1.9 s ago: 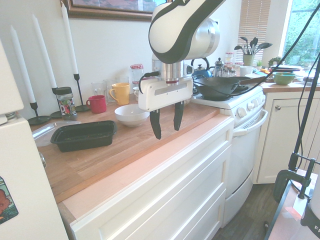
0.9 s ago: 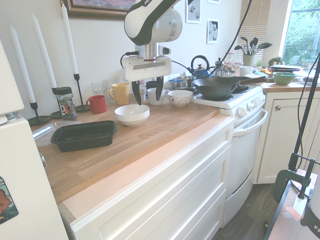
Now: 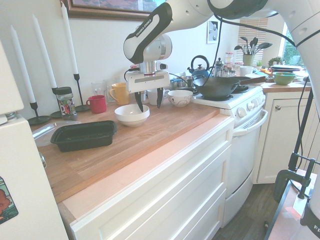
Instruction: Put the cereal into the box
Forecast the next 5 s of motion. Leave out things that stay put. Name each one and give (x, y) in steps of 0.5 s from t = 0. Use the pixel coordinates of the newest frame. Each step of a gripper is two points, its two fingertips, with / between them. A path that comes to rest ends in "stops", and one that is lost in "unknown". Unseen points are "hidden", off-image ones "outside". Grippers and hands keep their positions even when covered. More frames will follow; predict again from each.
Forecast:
white bowl: (132, 115) (132, 115) (132, 115) (130, 116) (127, 116) (128, 117) (128, 116) (128, 106) (120, 99) (106, 99) (100, 100)
tan cereal: hidden hidden hidden hidden hidden hidden hidden hidden (116, 103) (108, 103) (102, 105)
gripper: (157, 106)/(142, 110) (152, 113)/(136, 114) (149, 117)/(133, 117) (147, 115)/(137, 115) (144, 115)/(140, 115) (143, 115)/(142, 115) (143, 112)/(142, 112) (143, 102)/(142, 102) (136, 93)/(135, 93) (121, 89)/(120, 90) (116, 90)/(115, 90)

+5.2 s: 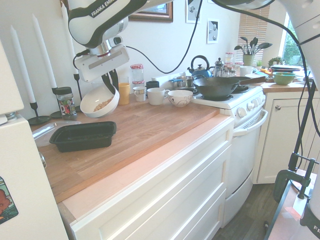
white bowl: (99, 101) (103, 106) (99, 107) (97, 105) (95, 104) (94, 104) (91, 104) stops
tan cereal: (102, 106) (107, 111) (103, 112) (101, 110) (98, 110) (96, 111) (93, 112) (91, 117) (90, 122) (90, 125) (90, 129)
gripper: (116, 90)/(115, 90) (117, 93)/(116, 93) (112, 91)/(111, 92) (108, 87)/(107, 88) (102, 84)/(102, 86) (100, 81)/(99, 82) (96, 82)/(95, 84) (93, 81)/(92, 82) stops

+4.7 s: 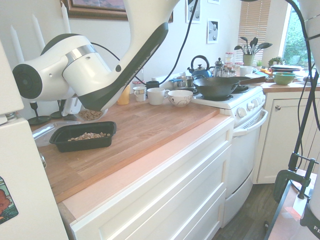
white bowl: (90, 103) (90, 102) (90, 101) (96, 103) (98, 104) (98, 104) (96, 105) (93, 105) (98, 93) (111, 78) (117, 92)
tan cereal: (90, 128) (90, 130) (90, 132) (90, 133) (90, 135) stops
gripper: (92, 81)/(91, 82) (90, 79)/(90, 81) (91, 77)/(90, 78) (93, 81)/(93, 82) (92, 81)/(92, 83) (93, 81)/(93, 83) (93, 85)/(93, 87) (94, 80)/(93, 81) (103, 69)/(102, 70) (120, 61)/(119, 62) (133, 88)/(132, 88)

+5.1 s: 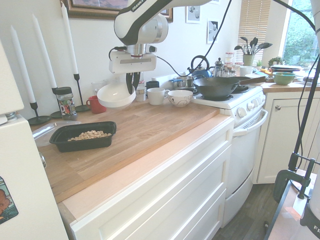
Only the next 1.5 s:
white bowl: (117, 97) (128, 106) (131, 113) (133, 116)
gripper: (132, 91)/(131, 91) (143, 105)/(142, 105) (146, 111)/(145, 111) (148, 114)/(147, 114)

